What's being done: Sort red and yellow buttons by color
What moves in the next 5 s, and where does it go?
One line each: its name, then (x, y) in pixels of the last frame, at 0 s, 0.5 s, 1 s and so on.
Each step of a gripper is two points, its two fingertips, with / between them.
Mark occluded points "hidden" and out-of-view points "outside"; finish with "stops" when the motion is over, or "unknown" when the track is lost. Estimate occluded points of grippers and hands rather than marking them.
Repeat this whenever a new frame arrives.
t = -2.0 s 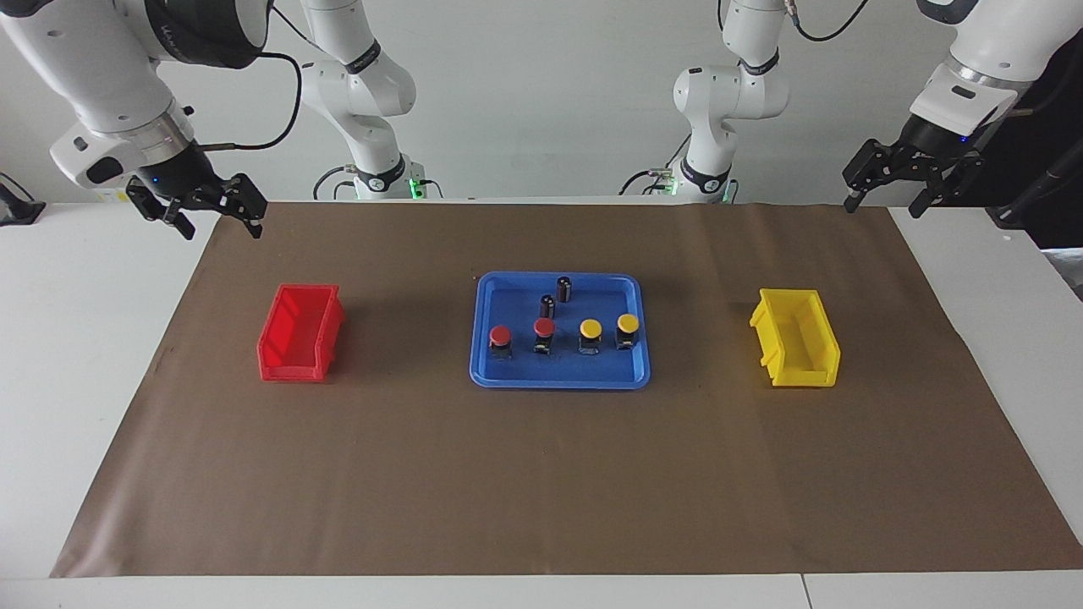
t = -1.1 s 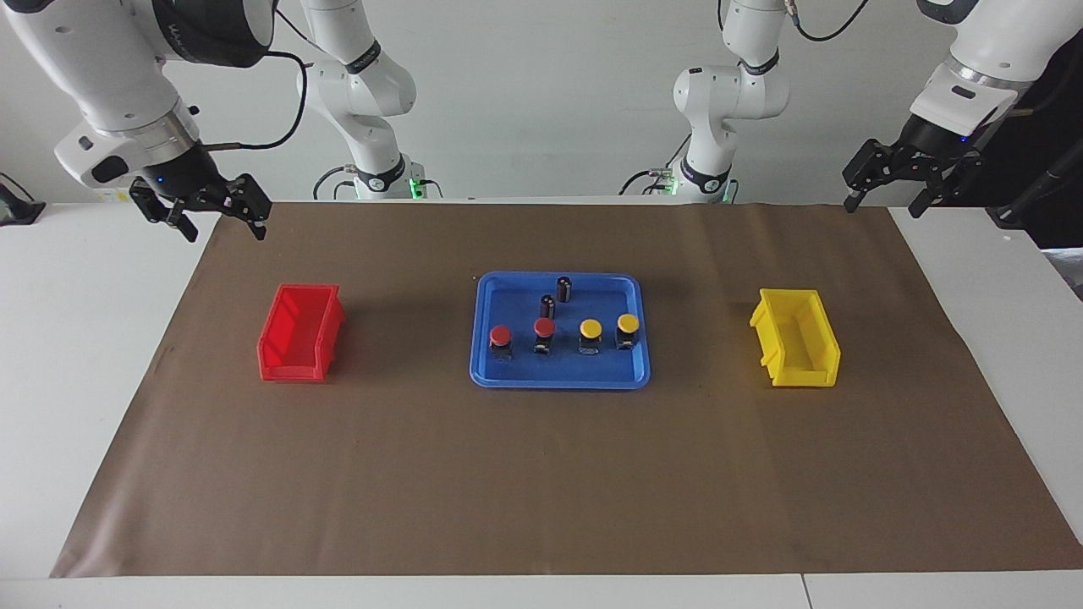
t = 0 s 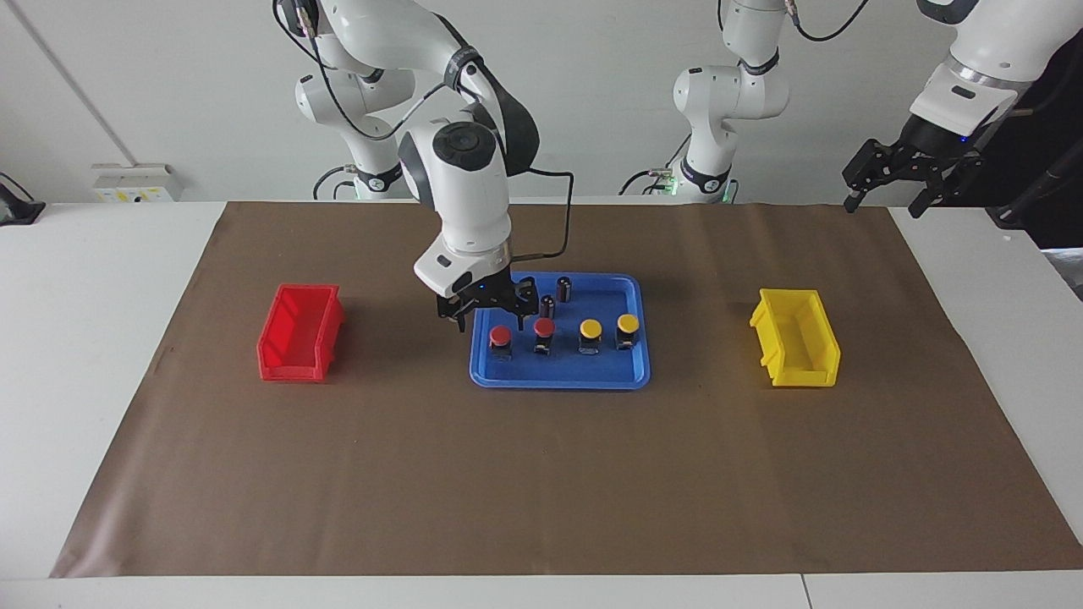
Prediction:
red button: (501, 342) (501, 342) (500, 341) (461, 331) (341, 311) (286, 305) (297, 311) (303, 316) stops
yellow button: (626, 332) (626, 332) (626, 332) (626, 332) (626, 332) (626, 332) (626, 332) (626, 332) (629, 322) (700, 295) (778, 299)
robot's left gripper: (853, 208)/(914, 213) (853, 208)/(914, 213) (850, 207)/(911, 212) (848, 207)/(908, 210) (666, 285)/(715, 283) (629, 315)/(665, 314) (608, 320)/(642, 320) (609, 327)/(641, 327) (617, 329)/(637, 328) (678, 285)/(699, 284) (801, 293)/(823, 294)
robot's right gripper: (465, 331)/(518, 330) (484, 340)/(526, 337) (490, 347)/(520, 345) (467, 337)/(488, 336) (315, 307)/(337, 303) (279, 314)/(300, 309) (293, 319)/(313, 315) (293, 320)/(316, 314) (274, 304)/(325, 292) (463, 299)/(516, 296) (530, 332)/(577, 332)

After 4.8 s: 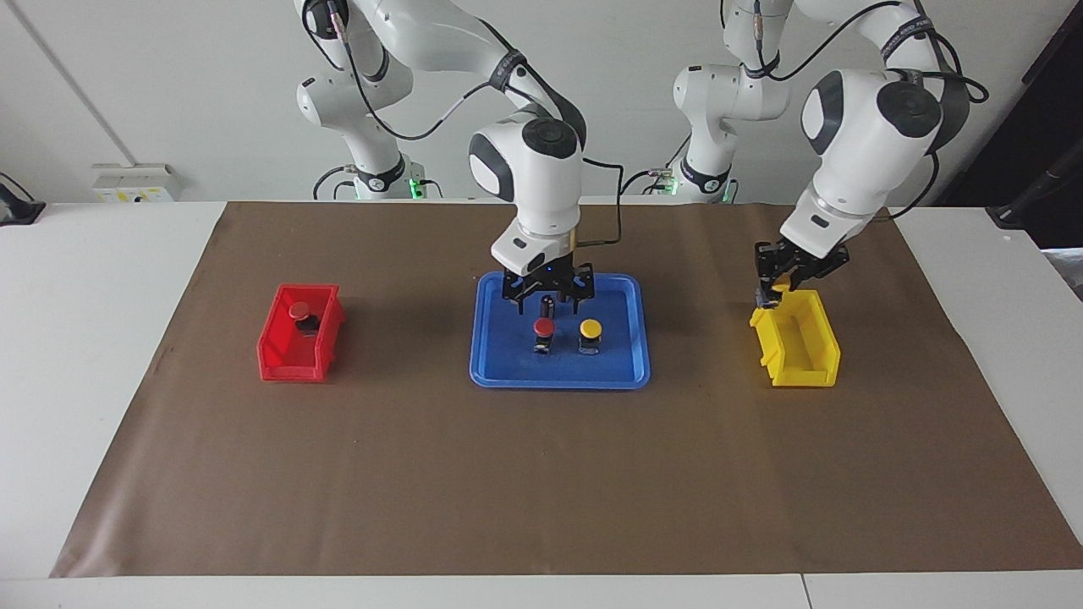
red button: (543, 335) (543, 335) (542, 335) (518, 334) (406, 338) (291, 344) stops
yellow button: (773, 293) (783, 305) (792, 316) stops
yellow button: (591, 337) (591, 337) (591, 337) (591, 337) (591, 337) (591, 337) (591, 337) (593, 335) (684, 311) (832, 334) (814, 344)
robot's left gripper: (766, 287)/(789, 288) (796, 306)/(817, 307) (784, 316)/(804, 318) (788, 310)/(824, 312) (724, 273)/(777, 272) (579, 316)/(626, 315) (573, 327)/(615, 327) (578, 333)/(598, 332) (688, 303)/(712, 301) (820, 326)/(843, 326) (806, 336)/(827, 336)
robot's right gripper: (523, 312)/(572, 312) (529, 336)/(569, 337) (528, 334)/(560, 335) (504, 334)/(526, 335) (340, 310)/(366, 308) (265, 345)/(289, 341) (281, 344)/(303, 339) (277, 339)/(299, 334) (268, 342)/(306, 334) (219, 284)/(278, 275) (190, 235)/(253, 230)

